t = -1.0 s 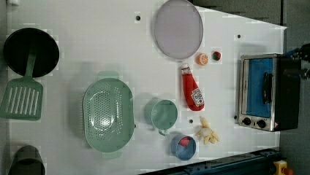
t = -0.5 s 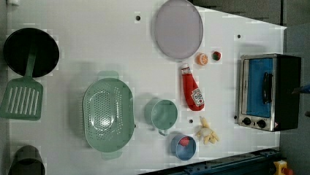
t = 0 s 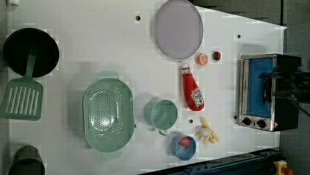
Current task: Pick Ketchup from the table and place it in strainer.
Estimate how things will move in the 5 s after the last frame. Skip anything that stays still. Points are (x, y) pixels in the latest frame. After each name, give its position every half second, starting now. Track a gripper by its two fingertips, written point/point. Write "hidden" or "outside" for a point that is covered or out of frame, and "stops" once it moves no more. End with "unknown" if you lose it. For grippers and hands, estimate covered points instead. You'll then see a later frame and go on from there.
red plush ketchup bottle: (192, 89) (192, 89) (192, 89) (192, 89) (192, 89) (192, 89) (211, 90) (233, 92) (225, 90) (174, 104) (131, 116)
black two-finger gripper: (260, 76)/(273, 94) (223, 87)/(243, 88) (211, 93)/(231, 93) (197, 98)/(217, 98) (189, 97)/(207, 97) (186, 95)/(200, 96) (204, 97)/(219, 98) (225, 100)/(241, 101) (216, 100)/(233, 102) (164, 114)/(182, 117) (120, 126)/(138, 128)

